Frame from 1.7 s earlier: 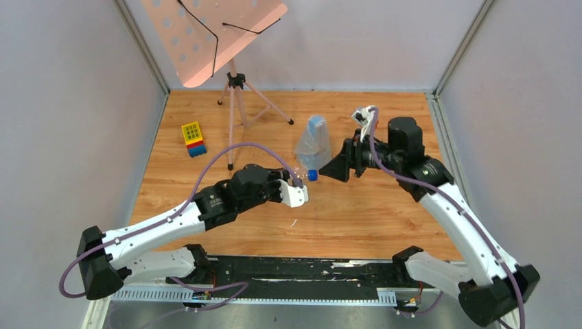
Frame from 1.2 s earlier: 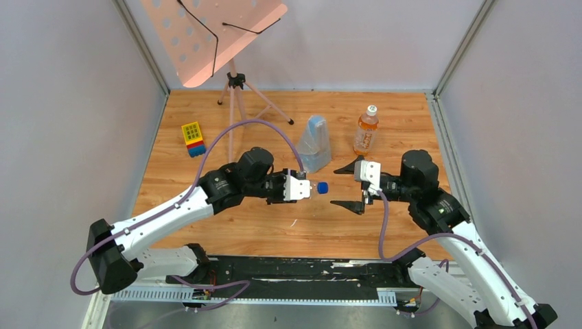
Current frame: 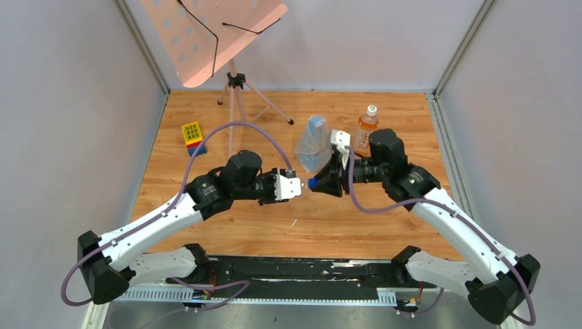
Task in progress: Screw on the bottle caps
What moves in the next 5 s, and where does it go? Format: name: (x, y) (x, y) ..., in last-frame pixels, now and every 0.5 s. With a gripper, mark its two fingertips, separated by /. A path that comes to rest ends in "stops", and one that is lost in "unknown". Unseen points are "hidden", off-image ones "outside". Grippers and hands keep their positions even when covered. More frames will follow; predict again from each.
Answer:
clear Pepsi bottle with blue cap: (286, 185) (287, 178) (295, 174) (306, 169) (311, 166) (326, 167) (374, 153) (380, 151) (382, 151) (382, 153) (382, 160)
robot's left gripper: (289, 184)/(290, 195) (281, 174)/(284, 183) (291, 169)/(295, 178) (307, 163)/(313, 172) (315, 164)/(322, 173) (290, 150)/(312, 171) (214, 147)/(244, 156) (212, 154)/(241, 162) stops
robot's right gripper: (311, 187)/(313, 179) (305, 168)/(310, 170) (317, 155)/(333, 154) (323, 152)/(337, 143) (322, 149)/(326, 146) (332, 145)/(339, 143) (383, 127)/(393, 129) (396, 125)/(405, 128) (390, 127)/(399, 129) (383, 127)/(400, 131) (381, 124)/(405, 129)

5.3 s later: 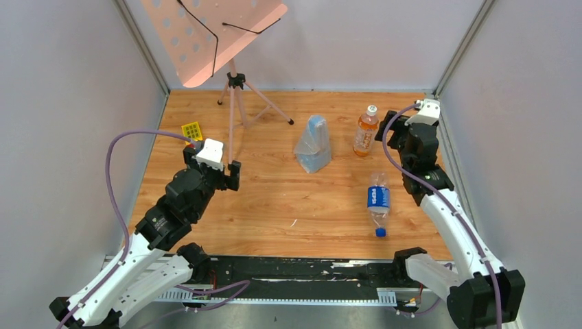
clear Pepsi bottle with blue cap: (378, 203) (378, 211) (374, 212) (362, 213) (334, 213) (314, 212) stops
robot's left gripper: (211, 154)/(240, 162) (217, 154)/(245, 165) (231, 157)/(256, 171) (243, 161)/(266, 177) (262, 166)/(284, 173) (275, 166)/(295, 163) (243, 167)/(266, 163) (235, 156)/(259, 173) (281, 172)/(285, 201) (302, 195)/(295, 220) (306, 197)/(299, 219)
robot's right gripper: (383, 122)/(409, 128) (376, 144)/(401, 157) (368, 185)/(390, 202) (360, 198)/(371, 204) (314, 196)/(323, 194) (301, 198)/(308, 193) (298, 204)/(307, 196) (290, 206)/(304, 190) (331, 187)/(355, 186) (342, 184)/(368, 187) (343, 185)/(368, 188)

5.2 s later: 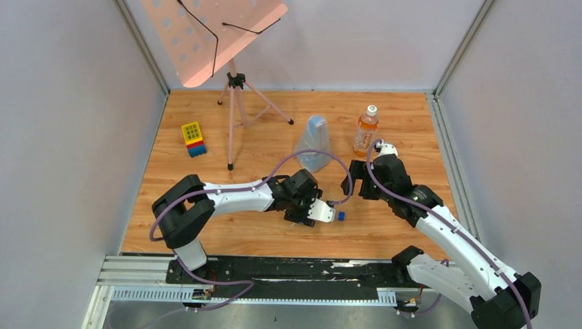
clear Pepsi bottle with blue cap: (311, 212) (314, 190) (318, 177) (319, 178) (338, 170) (355, 165) (358, 162) stops
robot's left gripper: (305, 199)/(300, 217) (304, 188)/(307, 199) (308, 178)/(315, 188) (313, 180)/(320, 191) (304, 173)/(319, 195) (238, 150)/(265, 156) (206, 149)/(237, 152) (187, 154)/(219, 158) (194, 153)/(225, 159) stops
robot's right gripper: (343, 184)/(368, 187) (345, 170)/(368, 174) (335, 166)/(352, 169) (330, 155)/(341, 157) (335, 154)/(342, 153) (361, 140)/(371, 141) (360, 137)/(369, 138) (358, 139)/(368, 138) (358, 142)/(369, 141) stops

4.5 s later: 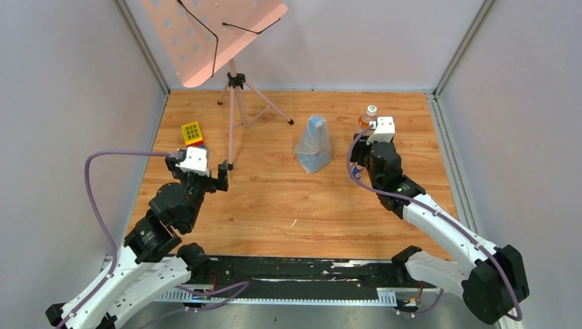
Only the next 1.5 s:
robot's left gripper: (195, 153)/(226, 159) (196, 153)/(227, 160) (198, 154)/(229, 161) (165, 148)/(200, 154)
robot's right gripper: (355, 143)/(372, 142) (353, 143)/(374, 142) (355, 143)/(383, 144) (406, 137)/(440, 143)

